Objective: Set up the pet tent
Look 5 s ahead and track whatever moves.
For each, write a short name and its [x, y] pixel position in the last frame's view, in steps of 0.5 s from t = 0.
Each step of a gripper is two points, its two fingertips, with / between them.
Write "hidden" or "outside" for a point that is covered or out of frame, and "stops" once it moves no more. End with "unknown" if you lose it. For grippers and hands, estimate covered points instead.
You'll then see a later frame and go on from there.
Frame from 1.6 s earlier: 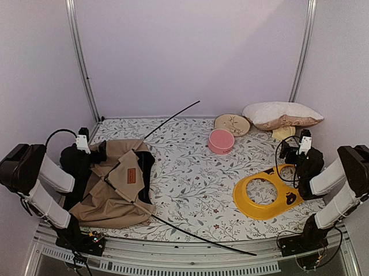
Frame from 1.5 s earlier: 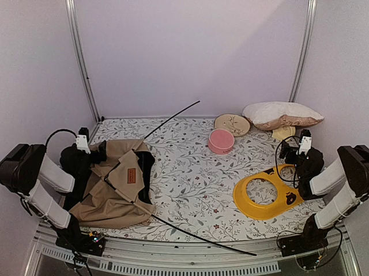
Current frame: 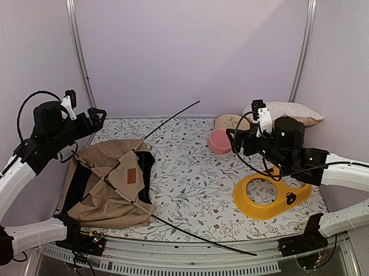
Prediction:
tan fabric pet tent with black poles: [111, 183] [111, 183] [111, 183] [111, 183] [111, 183] [111, 183] [110, 179] [111, 161] [115, 155] [119, 151] [119, 151]
robot's left gripper: [87, 121]/[105, 113] [97, 162]/[112, 148] [93, 184]/[109, 170] [90, 182]/[105, 170] [92, 170]/[100, 161] [93, 172]/[101, 164] [100, 167]/[101, 167] [104, 142]/[104, 142] [110, 132]/[111, 131] [105, 125]/[119, 117] [106, 131]/[122, 123]
robot's right gripper: [227, 130]/[250, 126] [193, 153]/[212, 143] [177, 169]/[193, 156] [177, 169]/[193, 157] [179, 169]/[195, 156] [180, 170]/[196, 157] [182, 169]/[199, 157] [185, 169]/[202, 155] [189, 172]/[205, 157] [192, 209]/[203, 194] [190, 236]/[198, 224]

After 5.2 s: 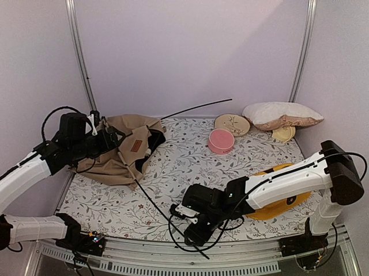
tan fabric pet tent with black poles: [119, 151] [119, 151] [119, 151] [119, 150] [119, 147] [118, 144] [116, 141] [115, 140] [117, 137] [123, 131] [131, 125]
robot's left gripper: [110, 144]/[125, 136] [108, 150]/[123, 141] [107, 149]/[122, 140] [107, 148]/[122, 140] [108, 160]/[120, 153] [119, 190]/[130, 185] [126, 187]/[136, 183] [130, 179]/[135, 178] [135, 173]/[135, 173] [142, 175]/[142, 175] [145, 185]/[145, 185]
robot's right gripper: [187, 243]/[194, 233] [185, 244]/[192, 237] [189, 245]/[195, 240] [192, 244]/[195, 242] [187, 231]/[187, 230] [180, 219]/[180, 218] [178, 218]/[178, 218] [175, 216]/[176, 215] [170, 208]/[170, 208] [155, 194]/[156, 194] [145, 176]/[145, 175]

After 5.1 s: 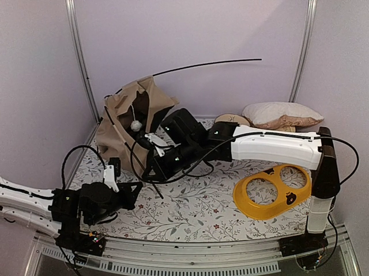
tan fabric pet tent with black poles: [134, 124] [131, 125] [133, 123] [135, 114] [137, 104] [138, 94] [138, 94] [138, 94] [138, 93] [138, 93] [135, 96]
robot's left gripper: [142, 186]/[142, 186] [141, 191]/[141, 191] [134, 187]/[134, 187] [129, 159]/[129, 159] [122, 141]/[124, 140] [120, 147]/[131, 148] [124, 139]/[137, 144] [125, 119]/[135, 123] [134, 124]/[143, 128] [138, 120]/[141, 121] [138, 128]/[138, 128]
robot's right gripper: [145, 175]/[146, 175] [143, 172]/[143, 172] [143, 172]/[144, 172] [136, 156]/[137, 156] [131, 136]/[132, 136] [133, 126]/[133, 126] stops

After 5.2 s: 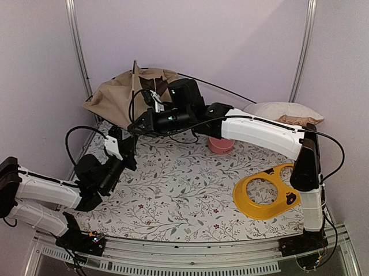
tan fabric pet tent with black poles: [133, 99] [126, 105] [126, 107] [127, 110] stops
robot's left gripper: [137, 137]/[137, 137] [137, 153]/[138, 153] [141, 162]/[141, 163] [138, 169]/[138, 169] [140, 171]/[140, 171] [138, 169]/[139, 169] stops
robot's right gripper: [131, 128]/[132, 128] [130, 130]/[130, 130] [129, 131]/[129, 131] [130, 133]/[130, 134] [129, 134]/[130, 134] [129, 132]/[129, 132] [128, 131]/[128, 132] [126, 133]/[127, 133] [128, 134]/[129, 134] stops

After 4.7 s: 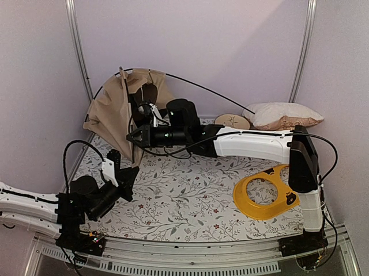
tan fabric pet tent with black poles: [129, 110] [130, 109] [131, 109] [132, 110] [132, 110] [132, 110] [132, 110] [132, 107] stops
robot's left gripper: [138, 169]/[139, 169] [138, 166]/[138, 166] [139, 165]/[139, 166] [133, 158]/[138, 160] [122, 152]/[127, 152] [132, 152]/[137, 152] [136, 153]/[136, 153] [131, 146]/[131, 146] [137, 148]/[137, 148] stops
robot's right gripper: [130, 136]/[131, 137] [130, 135]/[131, 135] [132, 136]/[132, 136] [135, 140]/[136, 140] [135, 140]/[136, 140] [135, 140]/[136, 140] [135, 139]/[136, 139] [133, 135]/[133, 135] [135, 135]/[136, 135] [138, 130]/[139, 130] [140, 134]/[140, 133]

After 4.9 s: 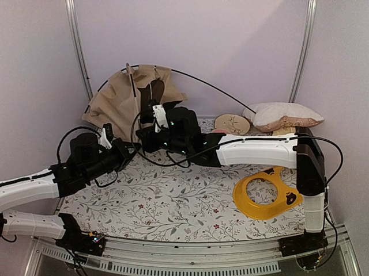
tan fabric pet tent with black poles: [134, 105] [132, 103] [129, 102] [129, 102] [129, 101] [129, 101] [128, 100] stops
robot's left gripper: [141, 146]/[141, 146] [136, 146]/[136, 146] [131, 142]/[131, 142] [133, 142]/[133, 142] [133, 140]/[133, 140] [134, 141]/[134, 141] [123, 142]/[126, 139] [126, 161]/[128, 157] [130, 151]/[130, 143] [132, 144]/[132, 138] [131, 139]/[131, 139]
robot's right gripper: [139, 132]/[140, 132] [139, 134]/[140, 134] [138, 140]/[145, 138] [140, 147]/[148, 143] [135, 136]/[142, 133] [137, 141]/[140, 140] [137, 136]/[138, 136] [135, 130]/[135, 130] stops

